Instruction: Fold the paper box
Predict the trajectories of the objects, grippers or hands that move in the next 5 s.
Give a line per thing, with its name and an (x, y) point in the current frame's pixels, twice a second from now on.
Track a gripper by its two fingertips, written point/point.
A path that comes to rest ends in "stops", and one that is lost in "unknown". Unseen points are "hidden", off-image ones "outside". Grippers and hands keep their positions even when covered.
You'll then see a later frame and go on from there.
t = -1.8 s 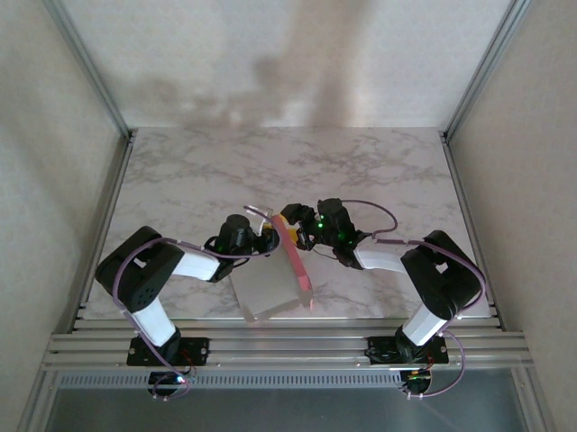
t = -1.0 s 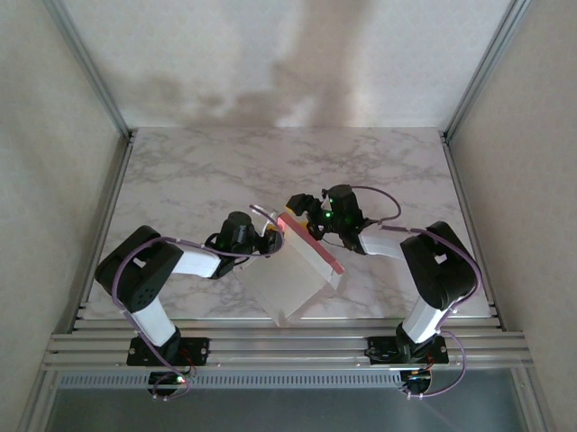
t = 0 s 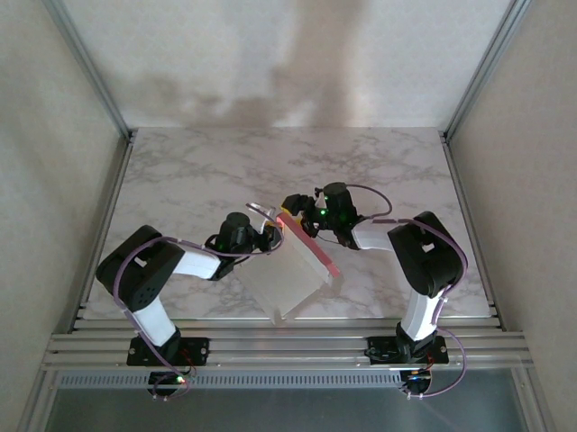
robot's left gripper: (277, 225)/(281, 227) (279, 226)/(281, 226) (278, 225)/(282, 226) (266, 223)/(280, 229) (252, 236)/(274, 245) (235, 235)/(255, 233) (226, 229)/(245, 224) (218, 228)/(237, 222) (213, 226)/(231, 221) (246, 269)/(264, 265) (271, 303)/(294, 304)
robot's right gripper: (280, 208)/(288, 223) (280, 208)/(286, 224) (280, 208)/(286, 224) (289, 201)/(301, 217) (289, 214)/(311, 216) (288, 239)/(310, 231) (283, 233)/(296, 225) (258, 222)/(266, 214) (249, 222)/(265, 206) (277, 211)/(304, 200) (297, 217)/(325, 211)

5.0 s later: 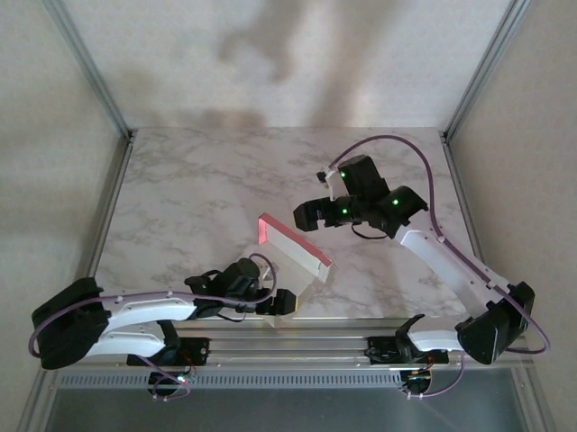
pink and white paper box: (278, 268) (289, 263) (304, 240) stops
robot's left gripper: (273, 304)/(295, 304) (297, 297)/(320, 297) (317, 271)/(334, 264) (313, 254)/(330, 248) (296, 251)/(318, 248) (288, 259)/(311, 255) stops
robot's right gripper: (298, 218)/(326, 211) (311, 217)/(341, 214) (332, 215)/(363, 217) (329, 206)/(352, 213) (328, 201)/(348, 210) (332, 206)/(348, 214) (334, 207)/(343, 214) (337, 208)/(340, 212) (338, 208)/(339, 209) (336, 207)/(347, 218) (333, 240)/(350, 250)

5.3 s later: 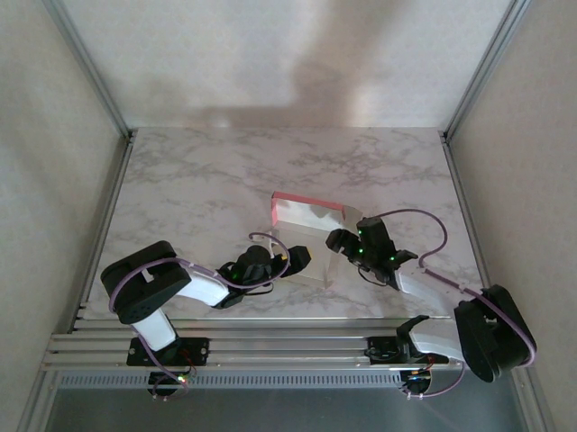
robot's right gripper: (331, 240)/(352, 252) (326, 233)/(347, 247) (326, 227)/(345, 241) (323, 219)/(339, 230) (320, 222)/(334, 231) (316, 223)/(330, 231) (326, 225)/(334, 229) (347, 238)/(347, 239) (344, 231)/(344, 231) (337, 223)/(337, 223) (327, 221)/(327, 221)

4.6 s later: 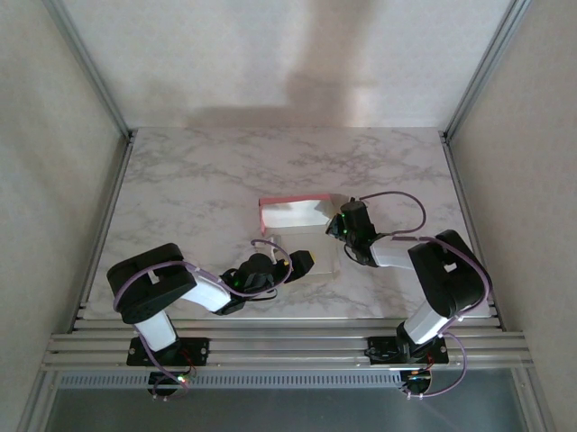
pink and white paper box: (298, 237) (298, 237) (298, 236) (298, 236) (299, 239) (299, 239) (299, 238) (299, 238) (295, 238) (281, 241) (256, 240)
robot's left gripper: (295, 264)/(313, 257) (295, 265)/(313, 257) (295, 265)/(313, 257) (295, 265)/(313, 257) (295, 265)/(313, 257) (295, 265)/(313, 258) (294, 265)/(313, 258) (294, 265)/(314, 258) (294, 265)/(314, 258) (284, 240)/(302, 232) (235, 187)/(257, 178)
robot's right gripper: (335, 222)/(335, 222) (326, 221)/(326, 221) (322, 224)/(322, 224) (323, 224)/(323, 224) (329, 225)/(330, 226) (346, 215)/(360, 217) (342, 202)/(357, 201) (338, 203)/(349, 201) (338, 206)/(341, 205) (328, 211)/(328, 211) (297, 209)/(297, 209)

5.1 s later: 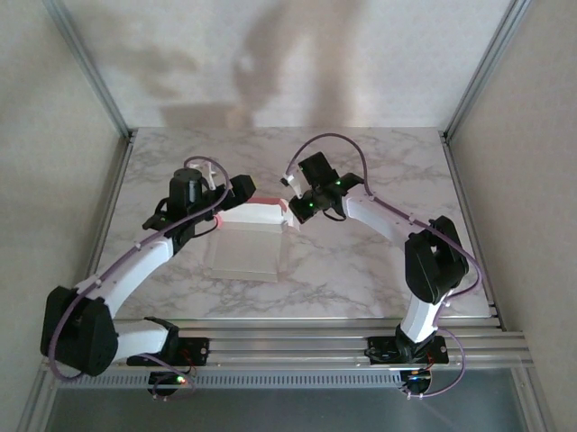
pink and white paper box: (250, 239) (243, 236) (243, 235) (245, 235) (252, 243) (258, 250) (261, 257) (259, 262) (256, 265) (256, 268) (258, 272)
robot's left gripper: (230, 192)/(252, 182) (220, 187)/(243, 177) (217, 174)/(238, 164) (222, 175)/(243, 164) (221, 186)/(242, 175) (238, 210)/(258, 199) (239, 223)/(261, 213) (240, 228)/(260, 216) (240, 223)/(258, 213) (235, 214)/(256, 206) (234, 221)/(254, 216)
robot's right gripper: (294, 208)/(294, 208) (292, 209)/(292, 209) (291, 210)/(291, 210) (291, 210)/(291, 210) (289, 204)/(289, 204) (285, 203)/(285, 203) (278, 212)/(278, 212) (273, 218)/(273, 218) (269, 221)/(269, 221) (267, 224)/(267, 224) (264, 227)/(264, 227)

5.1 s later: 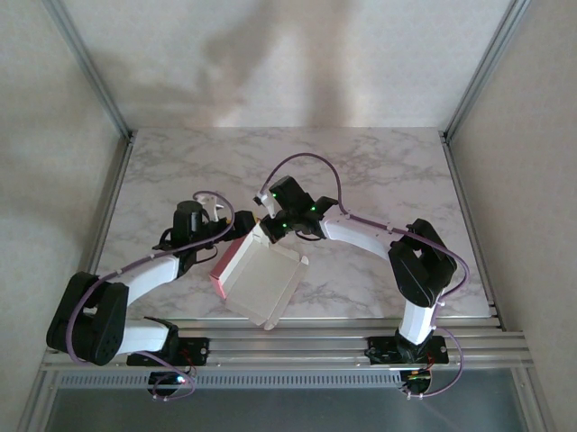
robot's right gripper: (264, 227)/(264, 227) (264, 227)/(264, 227) (264, 227)/(264, 227) (265, 236)/(270, 233) (275, 226)/(282, 224) (277, 233)/(280, 231) (271, 230)/(274, 229) (269, 232)/(277, 228) (264, 210)/(271, 205) (260, 216)/(267, 210) (257, 216)/(265, 207)

